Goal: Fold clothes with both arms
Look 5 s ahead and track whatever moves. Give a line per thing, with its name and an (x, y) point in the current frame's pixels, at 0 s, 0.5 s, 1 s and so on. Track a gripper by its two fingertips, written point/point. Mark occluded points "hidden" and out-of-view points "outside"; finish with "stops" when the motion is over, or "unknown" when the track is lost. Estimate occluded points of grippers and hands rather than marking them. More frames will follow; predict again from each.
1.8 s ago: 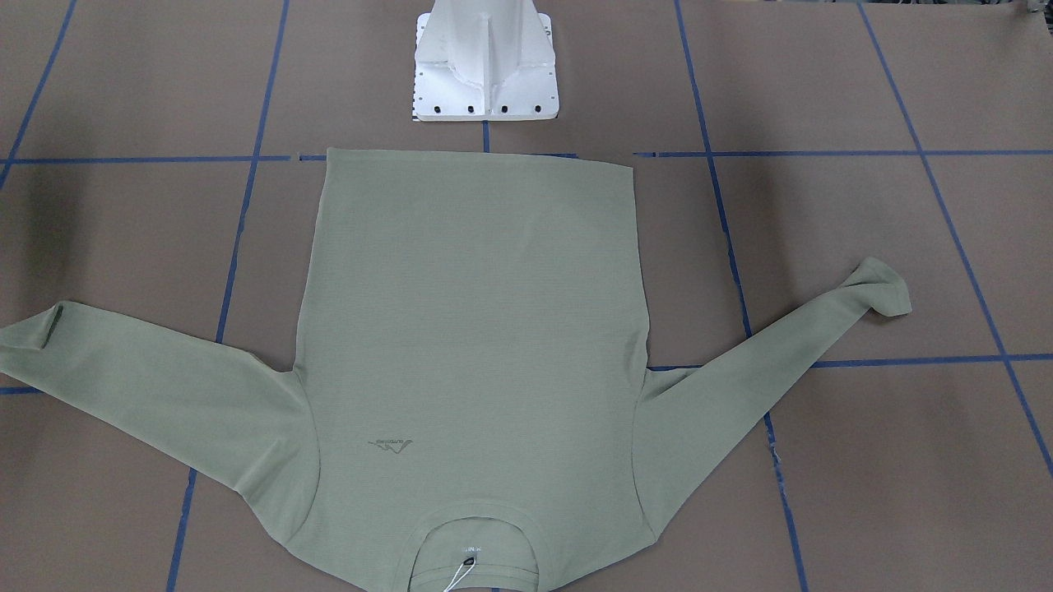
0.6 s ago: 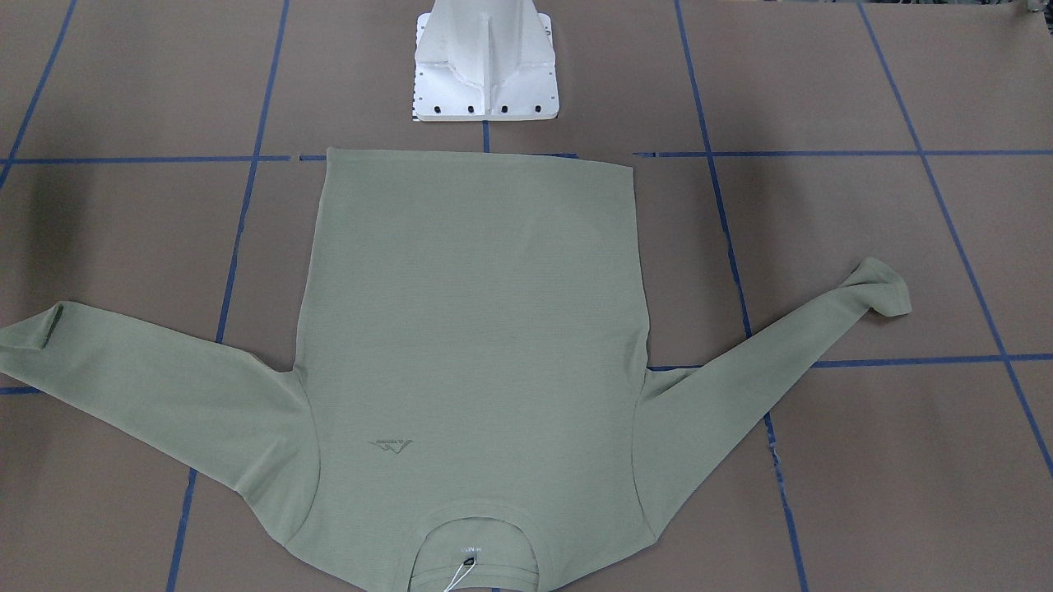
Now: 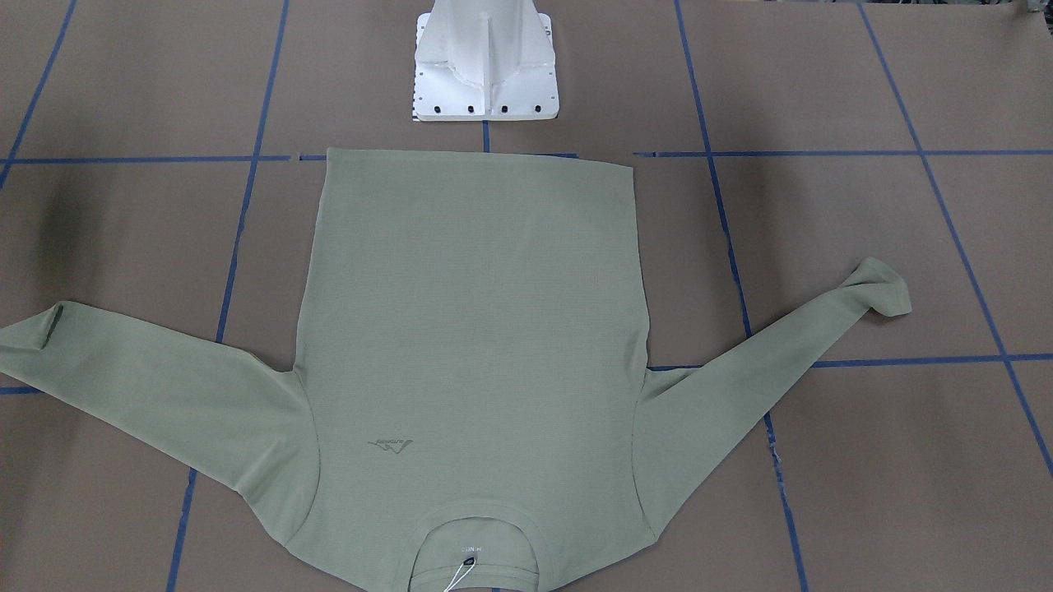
green long-sleeve shirt: (462, 375) (462, 375) (462, 375) (462, 375) (462, 375) (462, 375) (462, 375) (468, 375) (481, 376) (495, 376) (503, 377)
robot's right gripper: (14, 310)/outside (48, 321)/outside (57, 334)/(16, 319) (60, 340)/(19, 325) (58, 342)/(21, 329) (51, 342)/(28, 334) (44, 338)/(43, 338) (108, 330)/(106, 329) (333, 343)/(331, 342) (546, 353)/(544, 352) (637, 356)/(608, 348)

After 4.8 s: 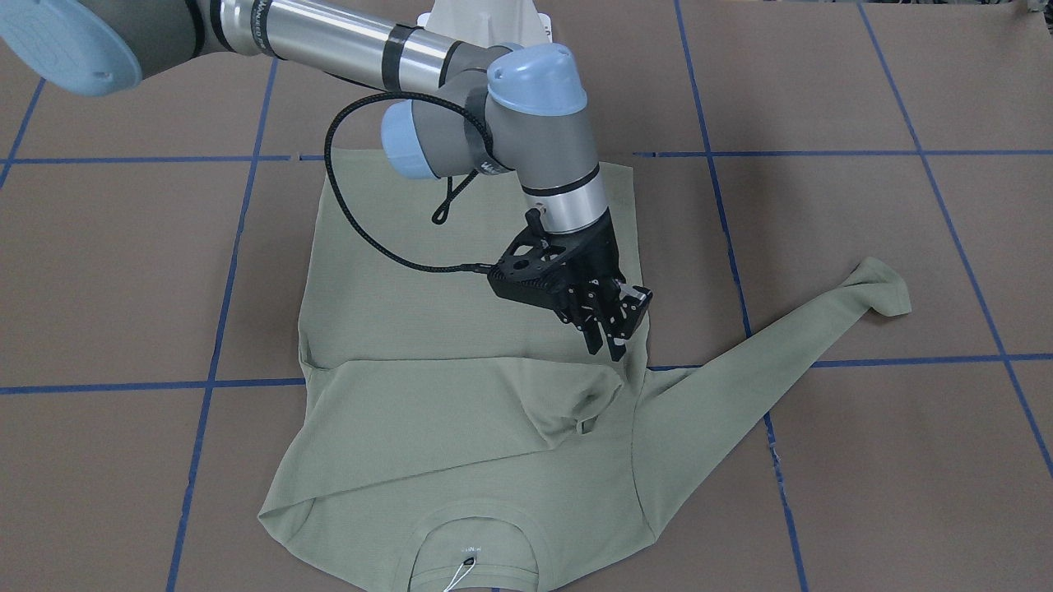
green long-sleeve shirt: (503, 377) (503, 377) (503, 377) (503, 377) (503, 377) (503, 377) (502, 377) (501, 377) (497, 376) (487, 375) (476, 374)
robot's left gripper: outside outside outside/(1041, 228) outside/(1012, 237) (990, 280)/(943, 273) (941, 289)/(903, 284) (912, 290)/(883, 285) (884, 286)/(883, 286) (793, 280)/(792, 280) (556, 336)/(555, 335) (385, 390)/(383, 390)
robot's right gripper: (608, 357)/(601, 355) (656, 349)/(596, 334) (531, 373)/(474, 355) (347, 398)/(293, 379) (193, 385)/(141, 371) (137, 373)/(85, 361) (131, 375)/(79, 363) (130, 375)/(78, 363) (112, 379)/(59, 367) (46, 388)/outside outside

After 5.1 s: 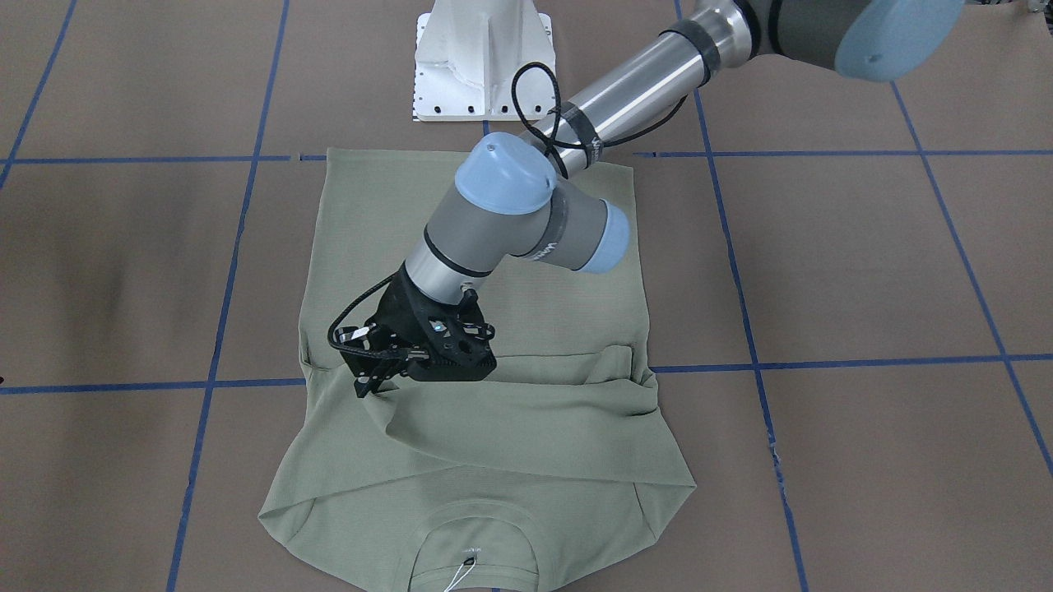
robot's left gripper: (367, 394)/(364, 394) (342, 401)/(321, 402) (382, 402)/(322, 404) (410, 396)/(350, 395) (462, 392)/(405, 388) (520, 344)/(465, 335) (609, 333)/(558, 322) (648, 319)/(600, 309) stops
robot's right gripper: outside outside outside outside outside (71, 190)/(16, 210) (194, 169)/(142, 185) (318, 163)/(272, 163) (357, 165)/(321, 155) (351, 170)/(323, 159) (337, 169)/(330, 167)

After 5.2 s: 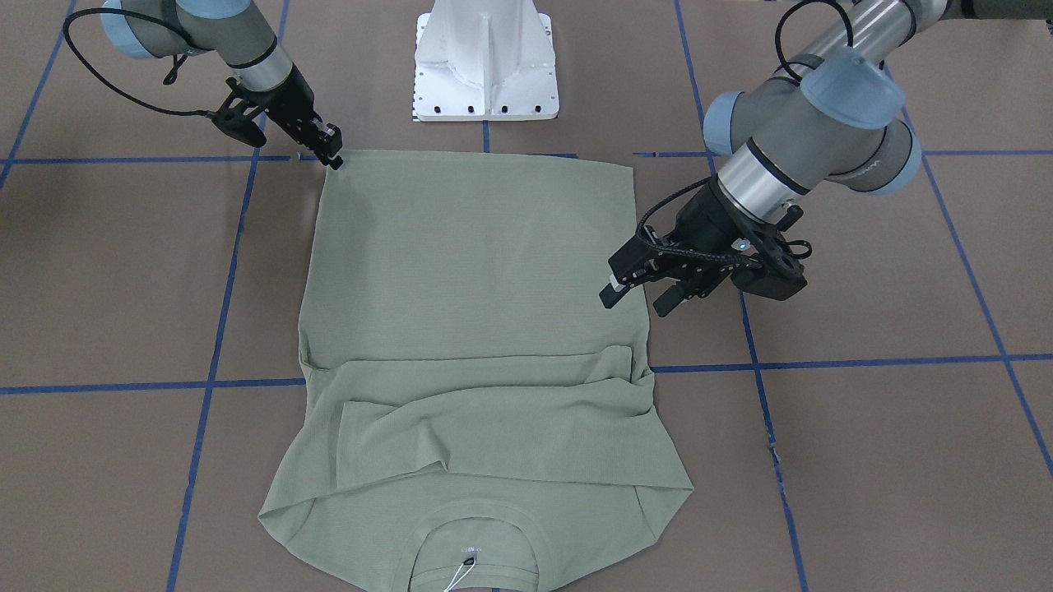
robot's left gripper: (654, 315)/(604, 306) (654, 315)/(604, 307) (654, 315)/(605, 306) (660, 309)/(611, 301) (639, 246)/(594, 242) (608, 172)/(566, 178) (642, 160)/(601, 168) (638, 162)/(599, 170) (630, 171)/(597, 178) (613, 173)/(610, 173) (596, 124)/(595, 124)
robot's right gripper: (337, 168)/(330, 165) (343, 165)/(317, 154) (340, 163)/(324, 156) (338, 156)/(338, 156) (338, 153)/(337, 152) (328, 165)/(328, 164) (325, 168)/(325, 167) (324, 168)/(323, 168) (324, 168)/(323, 168) (324, 168)/(324, 168) (313, 137)/(312, 137)

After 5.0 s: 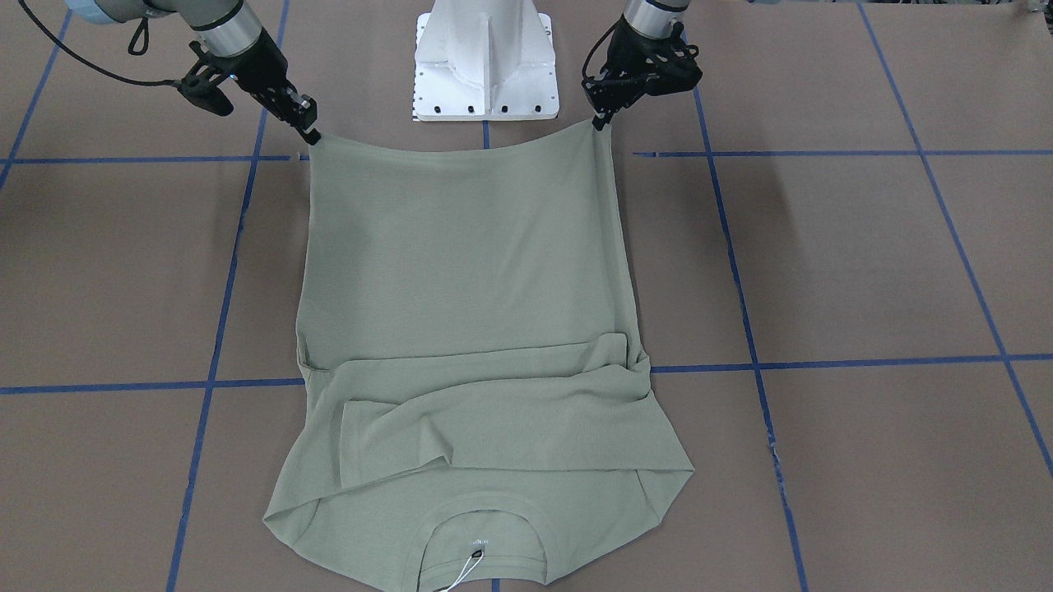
green long-sleeve shirt: (471, 365) (475, 378) (479, 391) (484, 404) stops
robot's left gripper: (597, 129)/(596, 129) (591, 88)/(590, 88) (609, 195)/(608, 195) (671, 330)/(670, 330) (689, 403)/(688, 404) (695, 425)/(688, 427) (718, 421)/(680, 431) (715, 412)/(676, 421) stops
robot's right gripper: (315, 142)/(314, 142) (289, 103)/(289, 103) (282, 195)/(281, 194) (272, 339)/(271, 338) (276, 440)/(275, 439) (295, 472)/(285, 467) (307, 422)/(273, 405) (313, 344)/(283, 325) (326, 327)/(298, 309) (321, 321)/(299, 306) (314, 310)/(313, 309)

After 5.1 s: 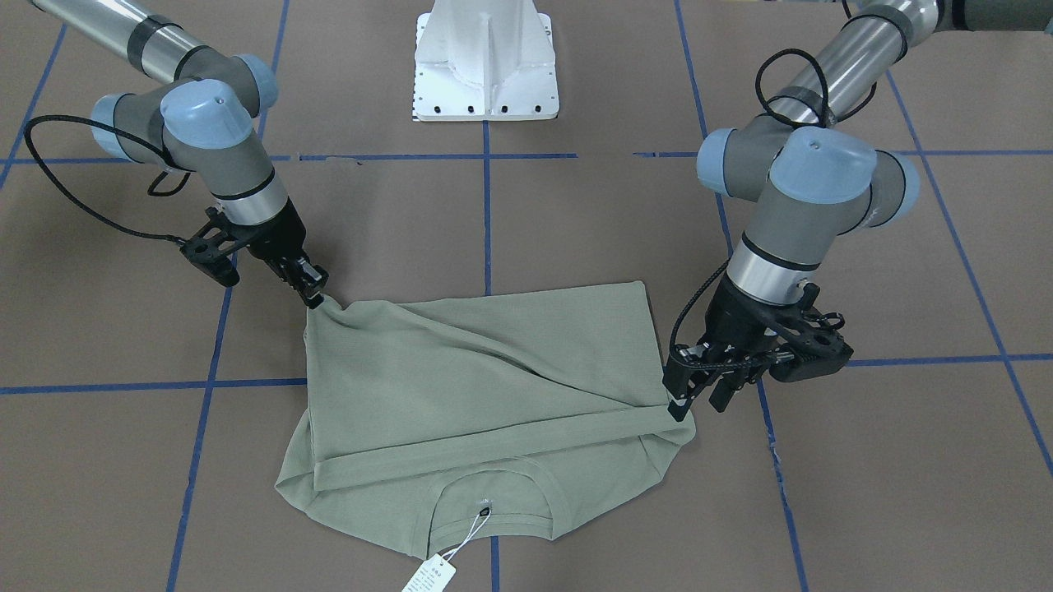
green long-sleeve shirt: (482, 411) (453, 352) (424, 293) (401, 248) (401, 248) (401, 248) (407, 254) (436, 283) (465, 312) (483, 336) (490, 355)
robot's left gripper: (714, 410)/(675, 419) (705, 389)/(667, 394) (665, 300)/(630, 303) (612, 250)/(576, 255) (590, 238)/(559, 245) (589, 245)/(563, 252) (589, 252)/(569, 258) (589, 266)/(588, 266) (628, 356)/(627, 356) (624, 478)/(622, 479) (607, 518)/(605, 518)
robot's right gripper: (315, 305)/(314, 304) (314, 216)/(313, 215) (333, 98)/(332, 97) (351, 58)/(339, 52) (339, 90)/(304, 71) (318, 132)/(285, 110) (316, 142)/(284, 120) (317, 143)/(285, 120) (316, 148)/(285, 126) (310, 156)/(280, 134) (326, 189)/(297, 166)

